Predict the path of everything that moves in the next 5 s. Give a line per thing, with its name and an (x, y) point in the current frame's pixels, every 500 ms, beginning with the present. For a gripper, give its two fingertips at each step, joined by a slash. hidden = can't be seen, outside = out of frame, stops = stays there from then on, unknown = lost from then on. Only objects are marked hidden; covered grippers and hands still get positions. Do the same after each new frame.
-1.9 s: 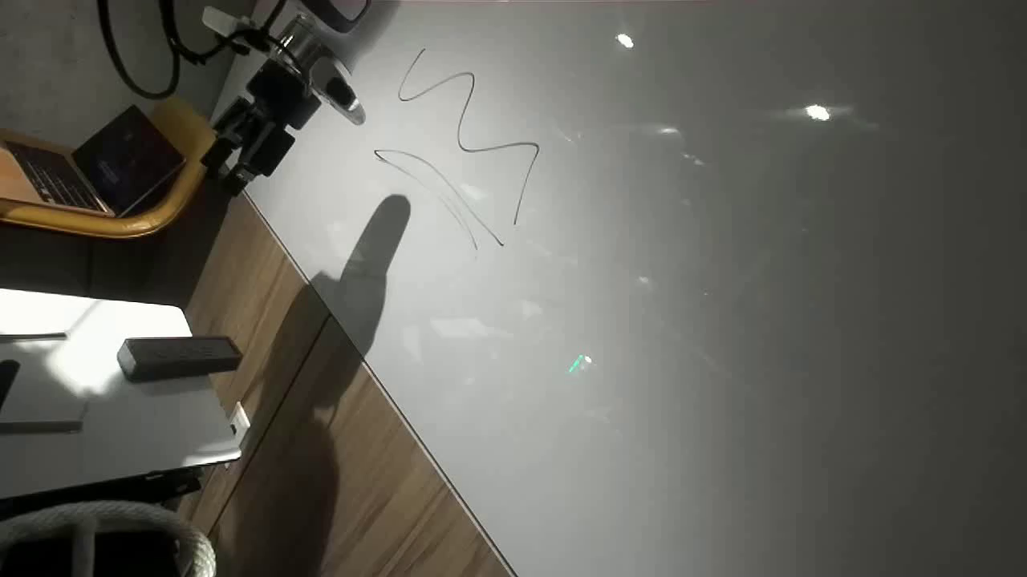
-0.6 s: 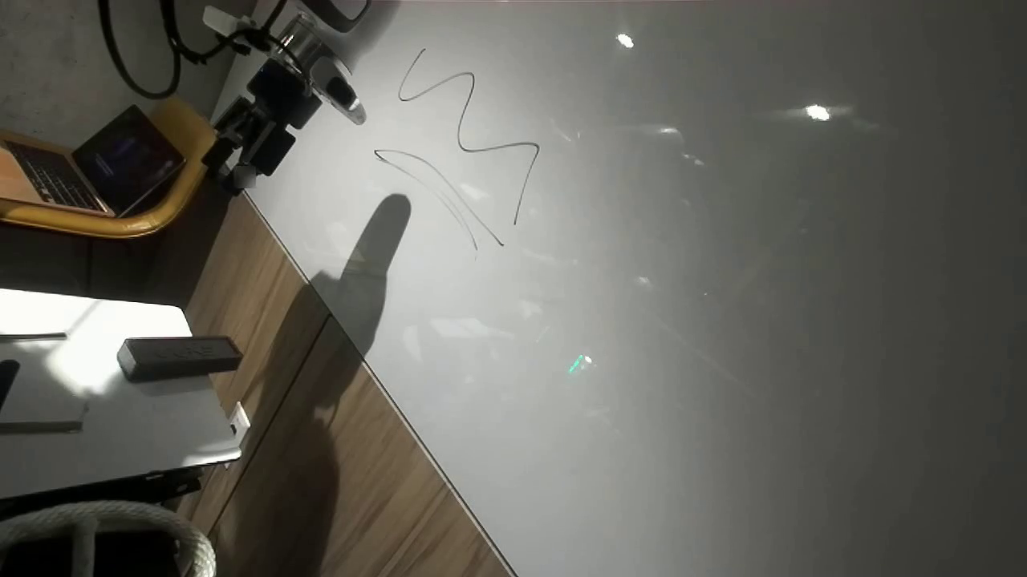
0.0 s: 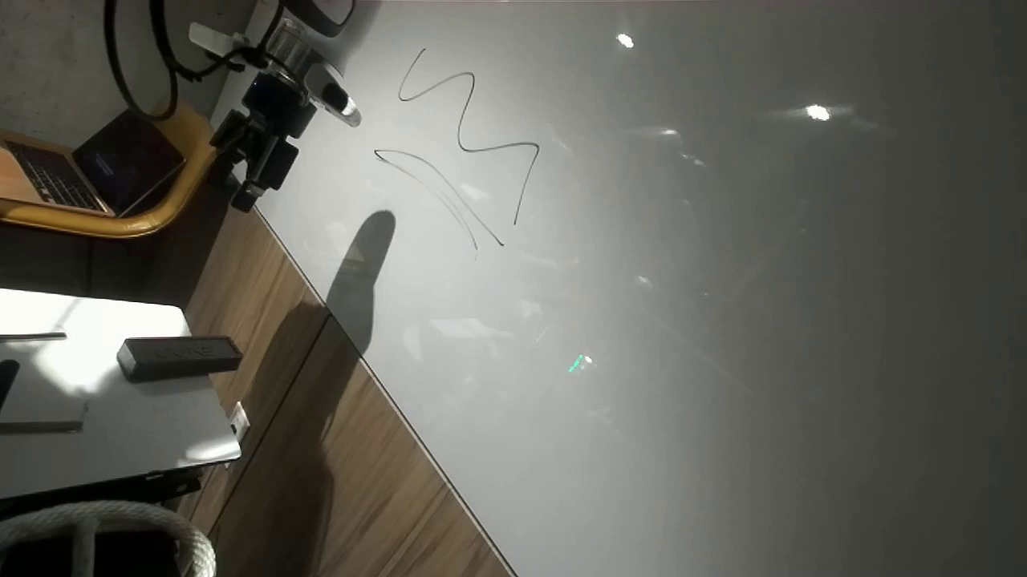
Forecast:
gripper: (239, 210)/(214, 188) (228, 247)/(202, 222) (221, 281)/(194, 250) (201, 299)/(173, 265) (201, 299)/(172, 265) (218, 343)/(190, 306) (195, 366)/(165, 328) (182, 374)/(152, 338) (184, 380)/(155, 344) (171, 382)/(142, 348) (160, 375)/(140, 354)

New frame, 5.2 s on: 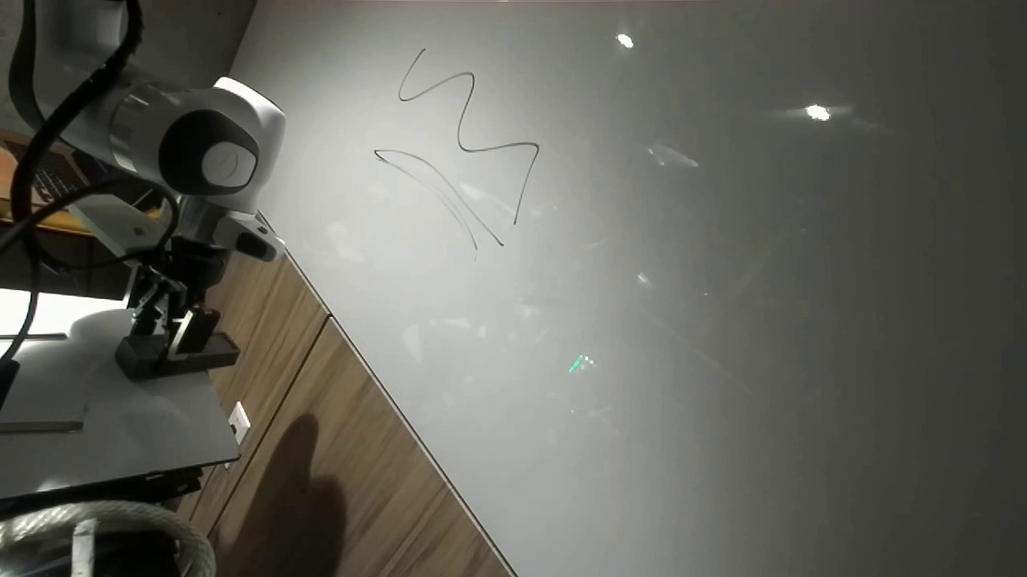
black whiteboard eraser: (177, 354) (177, 354) (177, 354) (177, 354) (178, 355) (188, 343) (235, 278) (283, 213) (324, 163) (353, 122) (377, 77)
gripper: (163, 375)/(138, 351) (170, 375)/(135, 341) (173, 373)/(137, 340) (182, 368)/(146, 336) (172, 368)/(152, 349) (172, 367)/(152, 348) (203, 319)/(179, 304) (279, 223)/(255, 214) (330, 171)/(308, 163) (356, 133)/(335, 126) (381, 84)/(360, 80)

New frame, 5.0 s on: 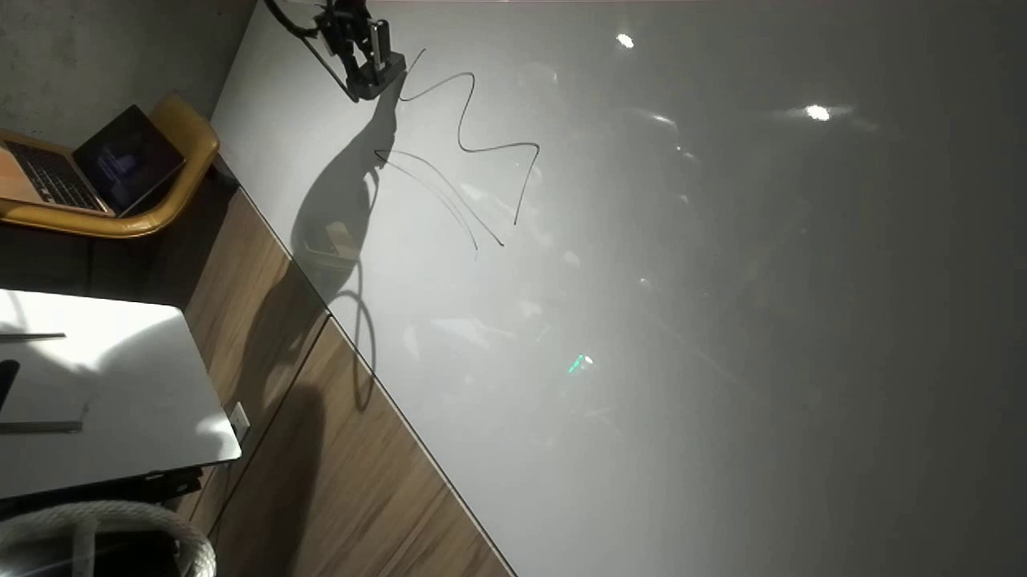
black whiteboard eraser: (377, 77) (411, 50) (417, 58) (403, 71) (391, 85) (397, 94) (432, 109) (496, 132) (561, 159) (536, 150) (484, 110)
gripper: (381, 84)/(360, 80) (417, 61)/(396, 61) (426, 76)/(406, 75) (420, 81)/(401, 81) (397, 106)/(378, 105) (404, 114)/(385, 113) (438, 130)/(420, 131) (500, 155)/(480, 157) (583, 196)/(559, 196) (548, 186)/(526, 185) (482, 131)/(462, 130)

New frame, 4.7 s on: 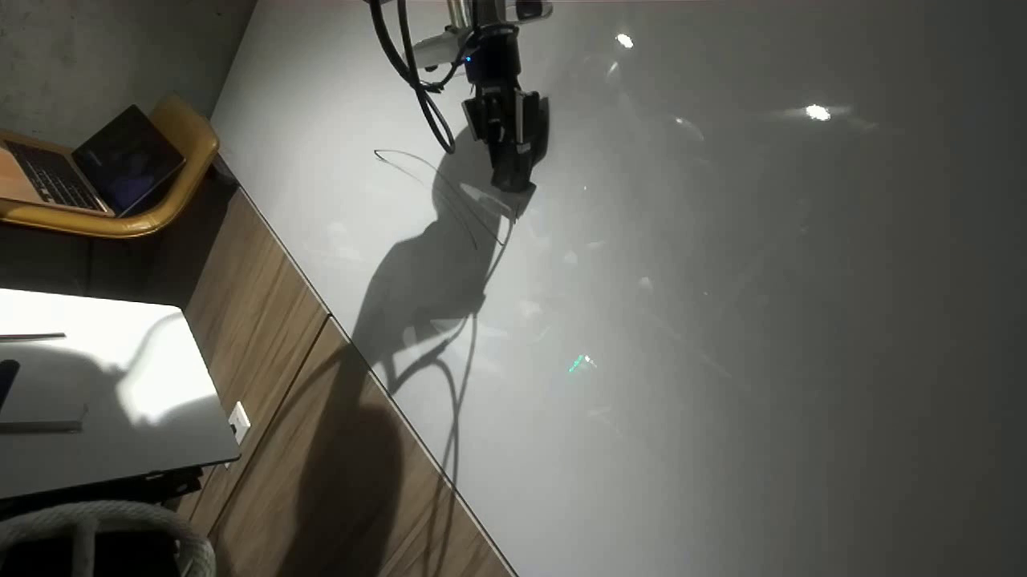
black whiteboard eraser: (517, 143) (467, 93) (452, 74) (425, 68) (436, 70) (465, 76) (515, 102) (538, 155) (533, 196) (498, 205) (459, 207)
gripper: (523, 171)/(502, 169) (471, 115)/(451, 114) (458, 98)/(438, 98) (430, 91)/(410, 91) (431, 93)/(411, 94) (471, 99)/(450, 101) (528, 125)/(505, 129) (548, 189)/(524, 190) (549, 232)/(524, 231) (515, 240)/(492, 238) (461, 231)/(440, 229)

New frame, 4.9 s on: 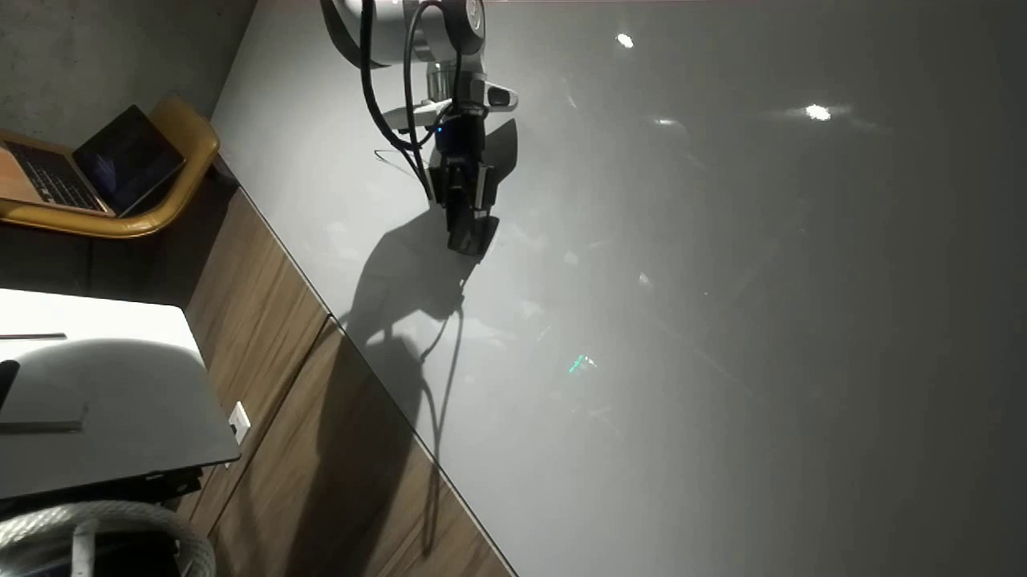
black whiteboard eraser: (472, 212) (423, 195) (374, 178) (356, 165) (365, 161) (405, 169) (446, 194) (486, 223) (501, 230) (477, 205) (463, 175)
gripper: (477, 235)/(456, 233) (422, 204)/(402, 202) (382, 189)/(363, 185) (360, 187)/(341, 183) (371, 177)/(353, 173) (408, 186)/(389, 185) (465, 230)/(445, 228) (502, 276)/(482, 272) (509, 256)/(488, 252) (481, 231)/(460, 227) (471, 193)/(449, 193)

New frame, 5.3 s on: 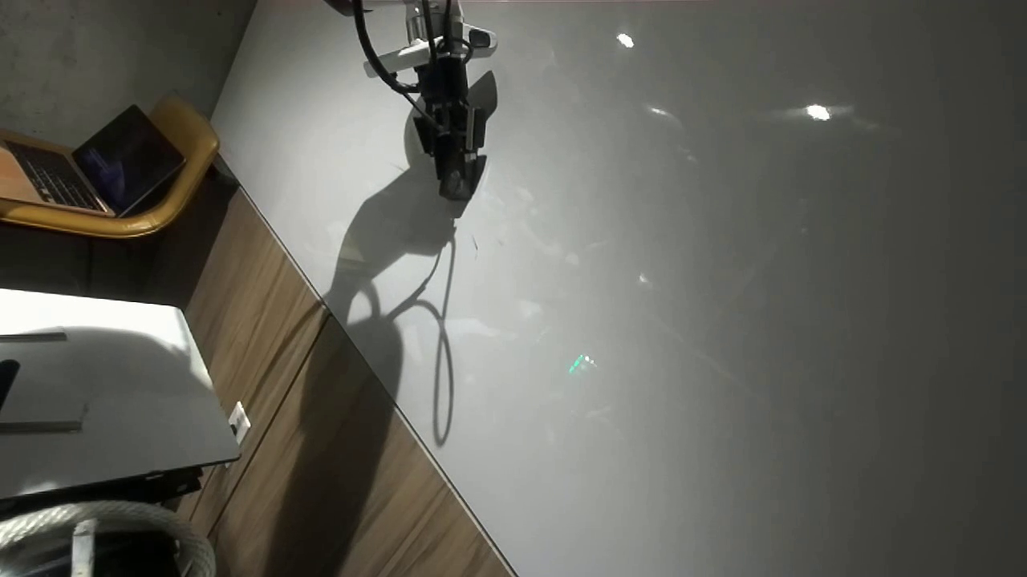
black whiteboard eraser: (459, 155) (475, 187) (491, 224) (488, 246) (460, 220) (447, 185) (463, 202) (464, 210) (459, 210) (424, 192) (383, 171)
gripper: (468, 179)/(446, 181) (478, 197)/(454, 199) (501, 250)/(475, 251) (504, 277)/(477, 276) (464, 242)/(440, 243) (459, 200)/(434, 205) (472, 222)/(446, 227) (491, 249)/(464, 254) (481, 243)/(455, 248) (421, 189)/(397, 193) (391, 189)/(368, 192)

